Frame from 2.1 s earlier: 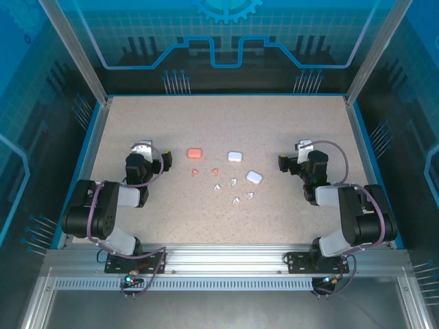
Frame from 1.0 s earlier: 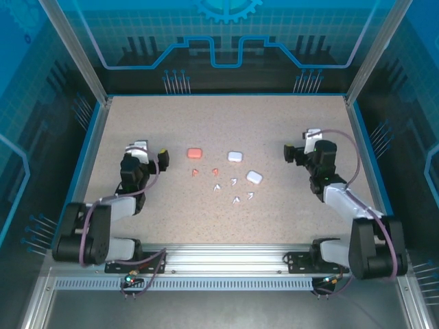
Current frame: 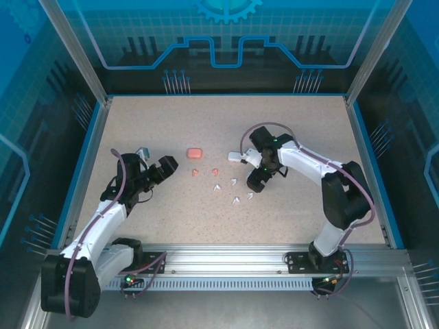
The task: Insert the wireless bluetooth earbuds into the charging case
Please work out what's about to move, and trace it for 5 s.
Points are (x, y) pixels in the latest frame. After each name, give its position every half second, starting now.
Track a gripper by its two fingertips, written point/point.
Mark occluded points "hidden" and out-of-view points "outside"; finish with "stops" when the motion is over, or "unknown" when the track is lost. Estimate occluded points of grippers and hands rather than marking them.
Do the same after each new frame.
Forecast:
white charging case: (254, 178) hidden hidden hidden (239, 168) (233, 167) (232, 166) (231, 165) (230, 163) (220, 159) (219, 160)
robot's left gripper: (160, 174)/(175, 163) (160, 176)/(175, 164) (160, 177)/(175, 165) (169, 172)/(183, 161) (204, 167)/(213, 163) (224, 172)/(232, 170) (231, 172)/(237, 172) (233, 173)/(236, 172) (229, 168)/(231, 169) (221, 162)/(222, 165) (220, 161)/(221, 166)
robot's right gripper: (255, 186)/(268, 169) (253, 187)/(262, 173) (254, 187)/(260, 177) (253, 177)/(258, 169) (241, 174)/(246, 164) (237, 176)/(241, 165) (235, 175)/(239, 164) (235, 176)/(239, 164) (237, 183)/(247, 158) (236, 170)/(248, 151) (225, 162)/(235, 142)

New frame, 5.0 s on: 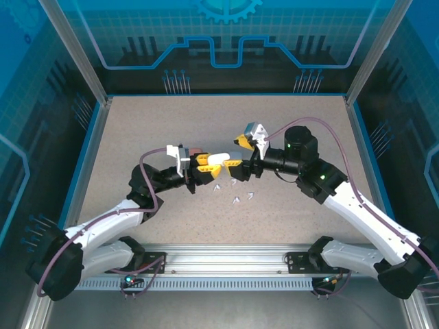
robot's left gripper: (220, 161)/(221, 166) (220, 160)/(221, 165) (220, 160)/(221, 166) (220, 161)/(221, 166) (216, 165)/(217, 170) stops
robot's right gripper: (225, 162)/(235, 142) (222, 159)/(232, 140) (221, 151)/(232, 132) (227, 151)/(242, 128) (249, 150)/(273, 146) (253, 182)/(268, 186) (246, 188)/(257, 191) (247, 192)/(255, 194) (247, 193)/(254, 194) (249, 189)/(256, 190) (251, 161)/(258, 160)

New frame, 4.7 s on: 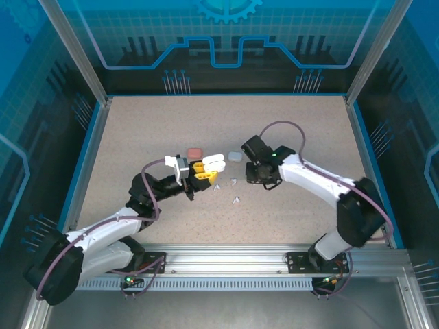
robot's right gripper: (252, 178)/(259, 178) (245, 154)/(252, 151) (229, 151)/(235, 145) (224, 149)/(230, 144) (224, 149)/(230, 144) (225, 153)/(231, 147) (225, 153)/(231, 147) (223, 153)/(228, 148) (219, 159)/(232, 148) (227, 150)/(249, 136) (249, 156)/(274, 149)

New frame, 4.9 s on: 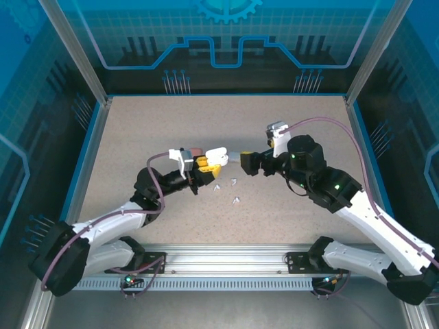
robot's right gripper: (243, 153)/(268, 143) (245, 182)/(269, 180) (232, 195)/(255, 190) (230, 199)/(250, 192) (234, 201)/(251, 194) (238, 203)/(254, 197) (233, 199)/(247, 194) (234, 201)/(245, 198) (234, 202)/(243, 199) (236, 201)/(242, 199) (236, 183)/(242, 181)

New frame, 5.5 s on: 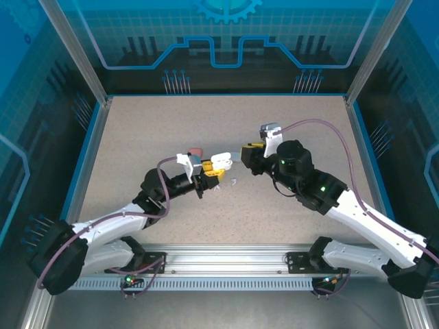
white charging case: (222, 162) (233, 160) (235, 158) (236, 157) (236, 156) (234, 156) (232, 156) (231, 158) (233, 159) (233, 160) (234, 163)
white earbud: (228, 163) hidden hidden hidden hidden hidden hidden (236, 159) (238, 160) hidden hidden
robot's left gripper: (222, 166)/(224, 170) (233, 164)/(235, 168) (235, 161)/(238, 164) (236, 161)/(238, 165) (235, 160)/(238, 164) (235, 160)/(237, 163) (232, 161)/(235, 165) (231, 162)/(234, 167) stops
robot's right gripper: (243, 147)/(249, 146) (234, 148)/(239, 146) (230, 153)/(236, 151) (231, 156)/(236, 154) (231, 158)/(237, 156) (228, 161)/(241, 156) (243, 151)/(267, 141) (239, 167)/(258, 154) (232, 170)/(248, 158) (227, 167)/(239, 156) (230, 166)/(241, 155)

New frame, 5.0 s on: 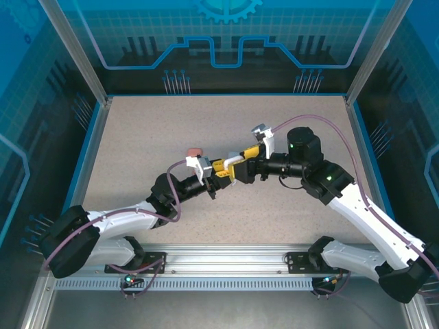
white charging case: (234, 162) (233, 165) (233, 170) (233, 175) (233, 176) (233, 176) (234, 175) (247, 177) (253, 188) (257, 190) (258, 190)
robot's left gripper: (233, 164)/(235, 169) (233, 165)/(236, 170) (231, 171)/(233, 176) (232, 175)/(234, 180) (233, 177)/(235, 182) (233, 177)/(234, 182) (230, 172)/(234, 184) (214, 174)/(222, 192) (209, 175)/(218, 192) (208, 174)/(218, 192) (204, 170)/(216, 188)
robot's right gripper: (230, 166)/(241, 155) (237, 169)/(250, 155) (245, 185)/(252, 159) (239, 185)/(239, 166) (237, 181)/(237, 170) (238, 181)/(238, 170) (238, 179)/(239, 171) (249, 177)/(251, 172) (253, 188)/(255, 186) (256, 188)/(260, 185) (257, 174)/(266, 165)

